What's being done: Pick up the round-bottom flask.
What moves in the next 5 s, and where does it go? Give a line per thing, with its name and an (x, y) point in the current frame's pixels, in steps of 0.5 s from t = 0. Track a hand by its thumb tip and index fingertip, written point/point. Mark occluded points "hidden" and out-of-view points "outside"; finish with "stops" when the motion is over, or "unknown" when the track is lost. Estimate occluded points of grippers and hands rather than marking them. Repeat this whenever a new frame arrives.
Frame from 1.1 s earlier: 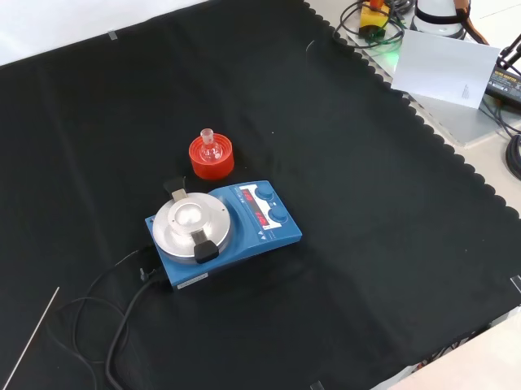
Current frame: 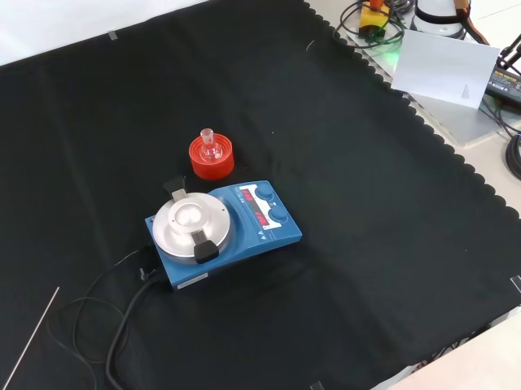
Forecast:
white robot hand: outside outside outside outside outside (198, 53)/(153, 46) (205, 100)/(161, 97) (208, 108)/(165, 106) (214, 118)/(172, 117) (219, 126)/(177, 125) (224, 132)/(183, 132)

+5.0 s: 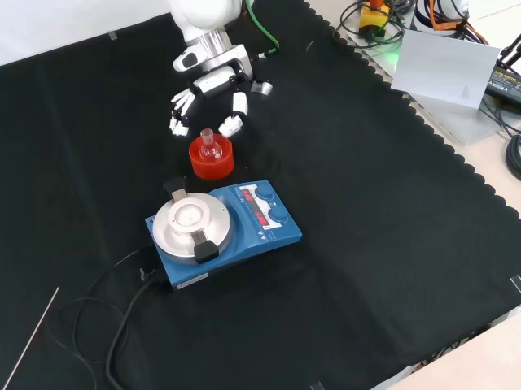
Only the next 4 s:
white robot hand: (224, 132)/(183, 132) (225, 136)/(185, 135) (225, 138)/(186, 138) (224, 140)/(188, 141) (221, 138)/(194, 139) (220, 138)/(195, 139) (219, 138)/(196, 139) (217, 138)/(198, 138) (217, 137)/(199, 135)

